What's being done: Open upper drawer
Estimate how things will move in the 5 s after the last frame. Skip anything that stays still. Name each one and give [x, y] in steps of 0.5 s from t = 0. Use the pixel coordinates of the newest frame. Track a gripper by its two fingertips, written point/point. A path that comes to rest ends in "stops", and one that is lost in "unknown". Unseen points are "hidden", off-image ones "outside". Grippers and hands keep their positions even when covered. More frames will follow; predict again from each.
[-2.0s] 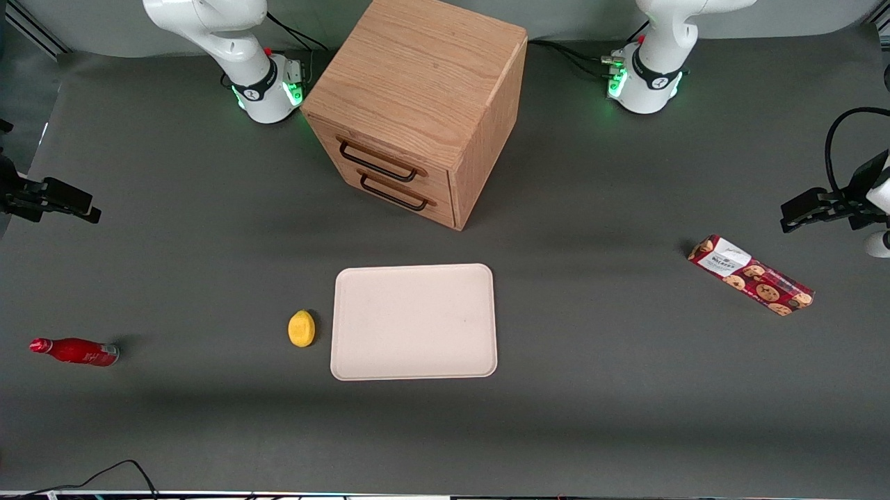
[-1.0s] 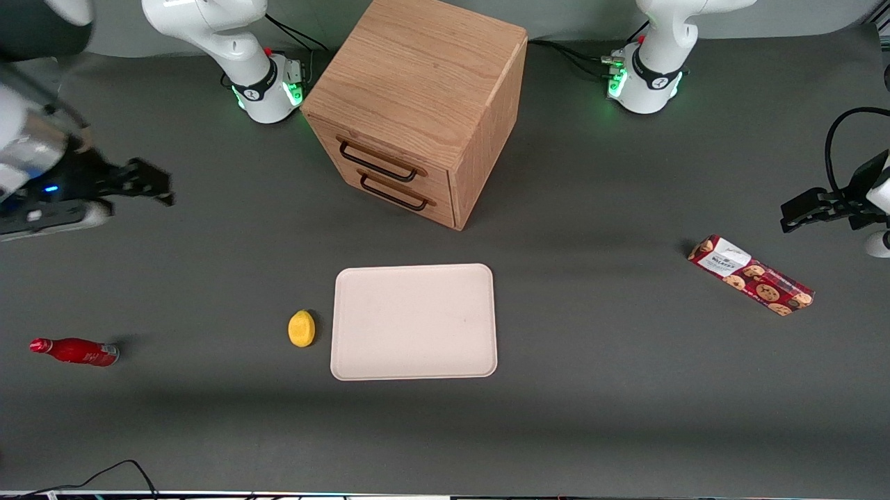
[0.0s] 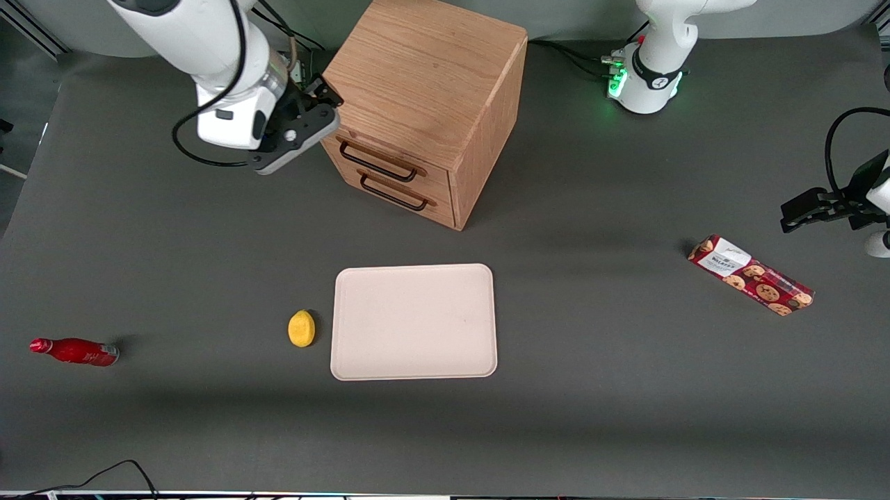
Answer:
gripper: [287, 153]/[332, 122] [316, 170]/[353, 136] [330, 187]/[361, 151] [349, 189]/[376, 154] [358, 195]/[382, 159] [359, 196]/[382, 161] [360, 198]/[381, 163] [359, 202]/[380, 166] [360, 202]/[380, 167] [358, 210]/[378, 175] [357, 220]/[377, 185]

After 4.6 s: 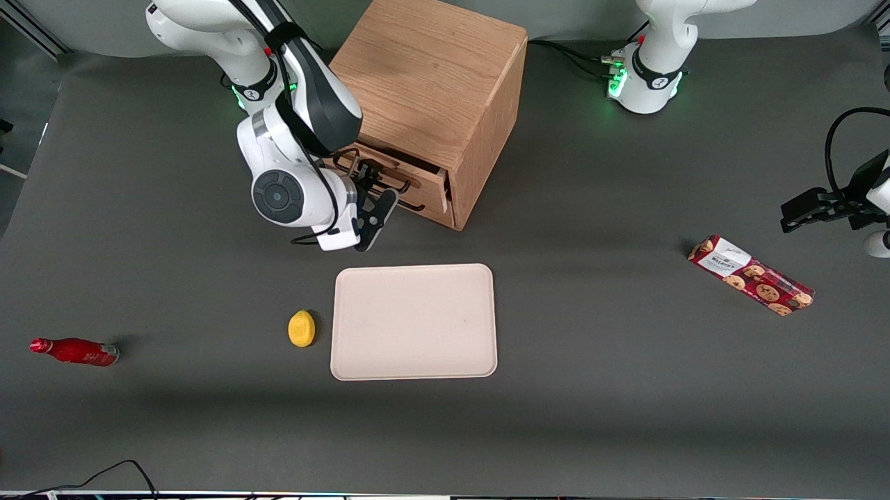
wooden drawer with black handle: [399, 125] [396, 131] [392, 141] [385, 151] [381, 159] [376, 170] [369, 180] [365, 187] [362, 194] [359, 201] [356, 206]
gripper: [357, 214]/[377, 178] [357, 221]/[377, 185] [350, 231]/[370, 196] [342, 244]/[361, 208] [337, 254]/[356, 217] [330, 267]/[349, 230] [323, 281]/[341, 244] [315, 288]/[333, 251] [317, 297]/[334, 259] [314, 305]/[332, 267] [311, 310]/[328, 272]

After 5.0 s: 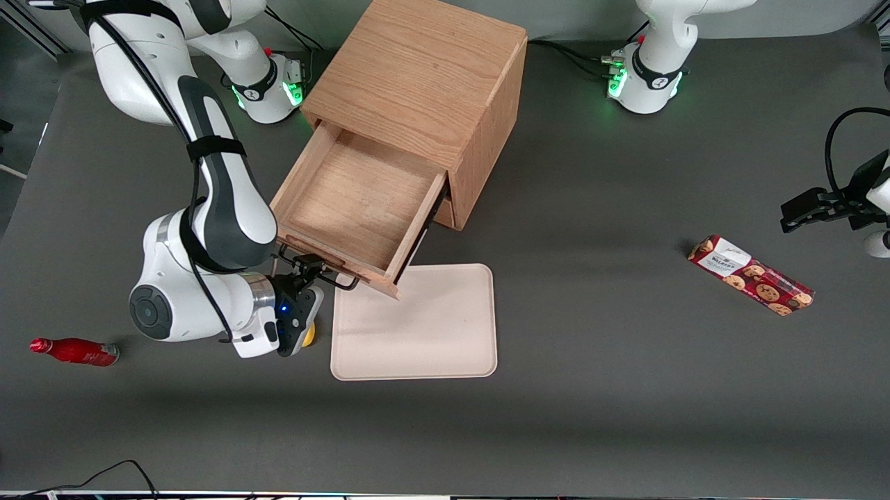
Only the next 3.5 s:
gripper: [311, 310]/[328, 272] [309, 313]/[326, 275] [310, 310]/[326, 271] [290, 297]/[310, 254] [212, 259]/[256, 230] [146, 245]/[198, 232] [89, 228]/[137, 222] [55, 209]/[108, 207]

